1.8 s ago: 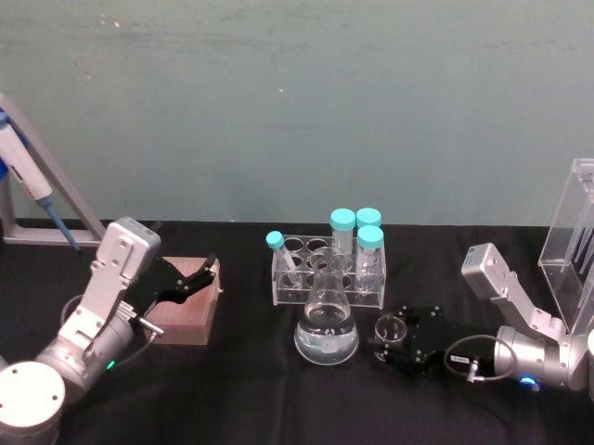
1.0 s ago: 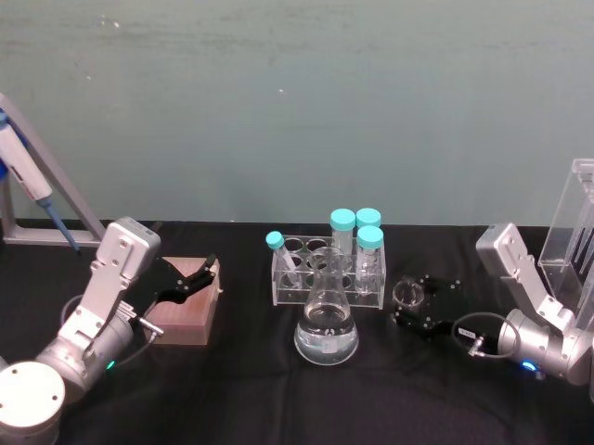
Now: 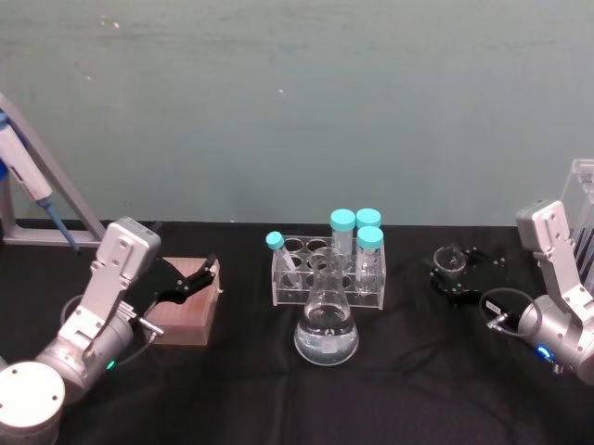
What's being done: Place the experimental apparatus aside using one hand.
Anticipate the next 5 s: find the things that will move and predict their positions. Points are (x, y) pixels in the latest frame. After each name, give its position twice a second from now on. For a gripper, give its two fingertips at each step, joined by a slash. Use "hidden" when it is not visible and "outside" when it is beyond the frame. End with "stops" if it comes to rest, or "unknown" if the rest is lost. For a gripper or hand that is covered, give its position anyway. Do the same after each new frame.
small glass beaker: (447, 269) (465, 260) (478, 256) (488, 256) (497, 257) (506, 258) (513, 259) (516, 262) (516, 265) stops
robot's right gripper: (429, 266)/(451, 253) (450, 254)/(474, 244) (464, 249)/(489, 240) (474, 248)/(500, 241) (483, 246)/(510, 240) (495, 245)/(522, 241) (501, 246)/(529, 243) (503, 249)/(530, 245) (504, 253)/(531, 249) stops

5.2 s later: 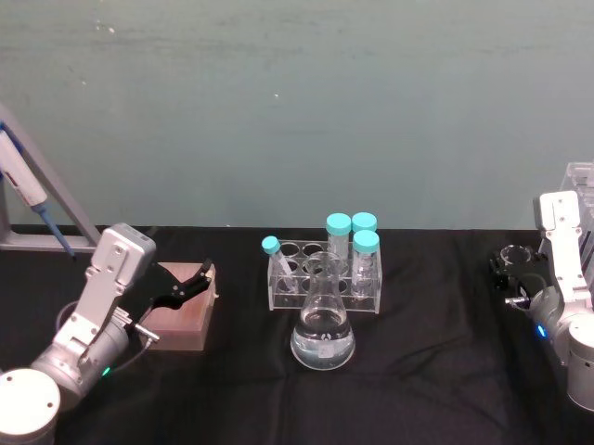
robot's right gripper: (504, 255)/(531, 251) (503, 256)/(532, 251) (492, 258)/(543, 250) (491, 258)/(544, 250) (493, 253)/(546, 244) (490, 241)/(544, 230) (472, 236)/(526, 219) (447, 255)/(497, 231) (431, 283)/(476, 253) (420, 300)/(459, 267) (405, 307)/(439, 269)

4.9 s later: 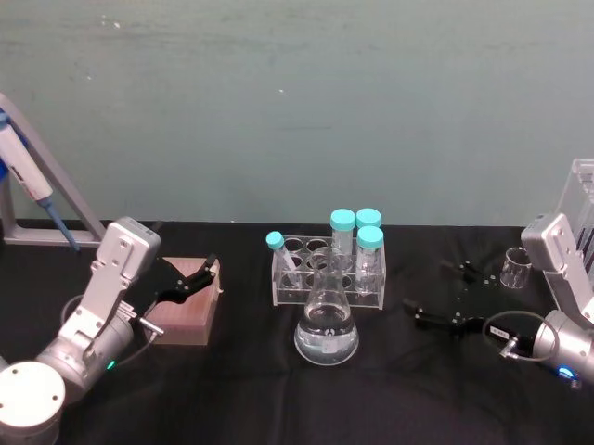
robot's right gripper: (409, 306)/(444, 269) (395, 308)/(426, 267) (383, 309)/(411, 265) (372, 310)/(397, 265) (361, 312)/(383, 265) (348, 308)/(368, 259) (334, 304)/(353, 255) (328, 294)/(349, 248) (320, 295)/(340, 250) (314, 297)/(334, 253) (310, 298)/(330, 253)

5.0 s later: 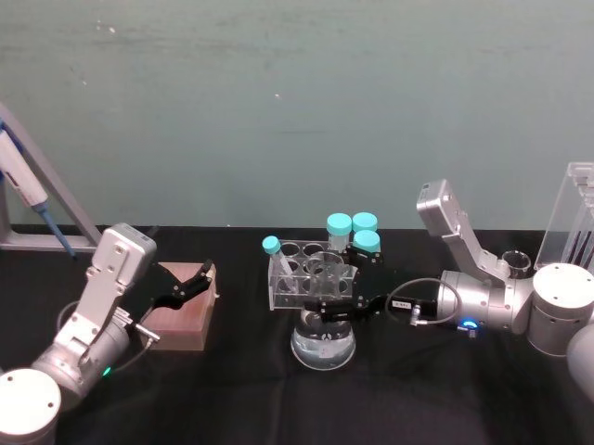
glass conical flask with liquid: (327, 313) (327, 313) (327, 313) (327, 313) (327, 313) (328, 311) (333, 304) (339, 302) (357, 304) (382, 305) (410, 305)
robot's right gripper: (310, 298)/(330, 253) (308, 300)/(328, 256) (309, 301)/(328, 256) (309, 298)/(326, 258) (313, 288)/(322, 267) (313, 287)/(322, 267) (321, 279)/(330, 259) (326, 275)/(337, 255) (344, 275)/(355, 256) (369, 278)/(382, 259) (399, 277)/(414, 259)

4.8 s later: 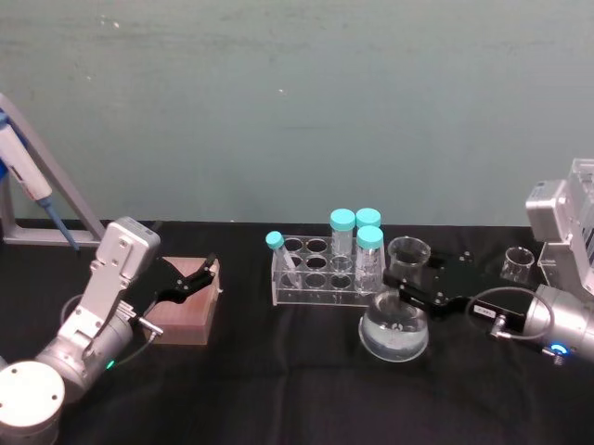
glass conical flask with liquid: (398, 306) (427, 305) (454, 301) (479, 295) (500, 290) (509, 288) (517, 289) (520, 291) stops
robot's right gripper: (389, 276)/(403, 258) (416, 279)/(431, 261) (446, 267)/(462, 251) (473, 264)/(491, 249) (493, 257)/(512, 244) (501, 256)/(521, 244) (507, 257)/(527, 245) (510, 258)/(531, 246) stops

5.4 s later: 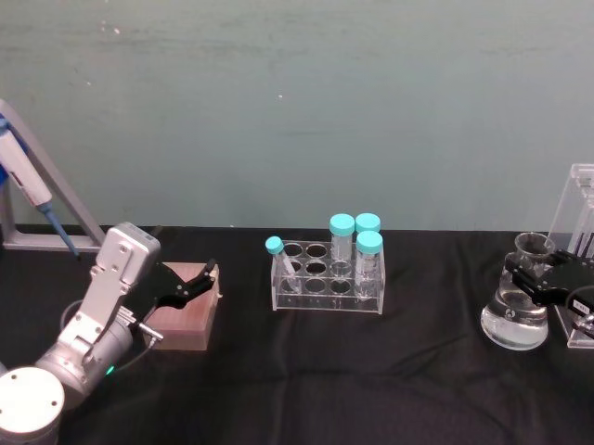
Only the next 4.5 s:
robot's right gripper: (512, 260)/(534, 250) (512, 260)/(533, 250) (506, 263)/(539, 248) (500, 267)/(546, 245) (506, 259)/(555, 237) (514, 249)/(565, 225) (510, 237)/(560, 211) (500, 244)/(548, 210) (495, 295)/(536, 256) (497, 355)/(535, 320)

